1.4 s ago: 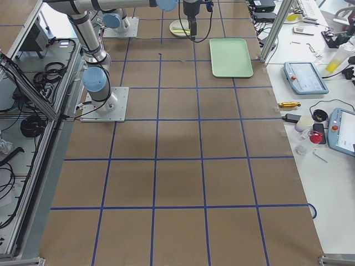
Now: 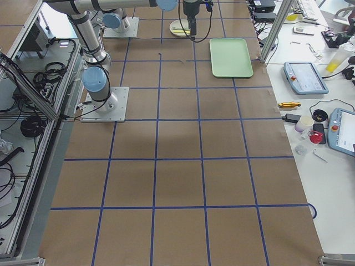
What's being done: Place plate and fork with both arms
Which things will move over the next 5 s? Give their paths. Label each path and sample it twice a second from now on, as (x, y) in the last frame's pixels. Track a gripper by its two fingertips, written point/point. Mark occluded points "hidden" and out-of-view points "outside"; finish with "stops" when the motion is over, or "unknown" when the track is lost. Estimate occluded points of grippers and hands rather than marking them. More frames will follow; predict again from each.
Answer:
white round plate: (183, 28) (183, 28) (183, 28) (183, 28) (183, 28) (183, 28) (184, 27) (185, 27) (190, 25) (196, 22) (209, 24)
yellow fork: (183, 31) (183, 31) (183, 31) (183, 31) (183, 31) (183, 31) (184, 31) (185, 31) (189, 29) (196, 25) (208, 28)
robot's left gripper: outside outside outside outside/(184, 2) (181, 8)/(182, 14) (182, 16)/(183, 20) (182, 19)/(182, 21) (182, 20)/(182, 20) (188, 15)/(188, 16) (194, 15)/(194, 15) (207, 17)/(207, 17)

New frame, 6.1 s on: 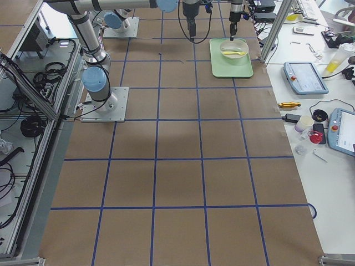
robot's left gripper: (231, 40)/(231, 40) (231, 44)/(232, 44) (232, 44)/(232, 45) (233, 41)/(235, 43) (221, 22)/(224, 27) (203, 2)/(204, 9) outside outside stops
robot's right gripper: (190, 30)/(192, 41) (190, 30)/(192, 41) (190, 30)/(192, 41) (190, 30)/(192, 41) (190, 30)/(192, 41) (190, 30)/(192, 41) (190, 30)/(192, 41) (194, 32)/(196, 43) (212, 39)/(215, 49) (230, 45)/(233, 54) (234, 51)/(234, 60)

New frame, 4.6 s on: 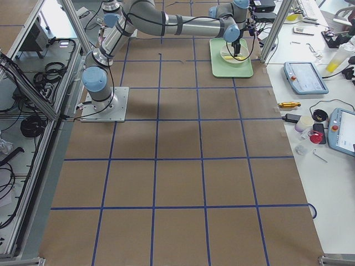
yellow fork: (234, 58) (234, 58) (234, 58) (234, 58) (234, 58) (234, 58) (234, 58) (235, 60) (236, 63) (234, 68) (234, 69)
robot's right gripper: (233, 47)/(235, 57) (233, 52)/(233, 60) (231, 52)/(230, 59) (230, 54)/(230, 59) (229, 56)/(229, 61) (228, 57)/(229, 61) (229, 57)/(229, 60) (230, 54)/(231, 56) (229, 64)/(230, 67) (227, 68)/(228, 71) (226, 64)/(228, 70)

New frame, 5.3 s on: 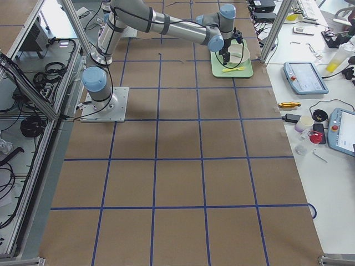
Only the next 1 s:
robot's right gripper: (221, 55)/(224, 65) (202, 47)/(205, 57) (189, 39)/(191, 49)

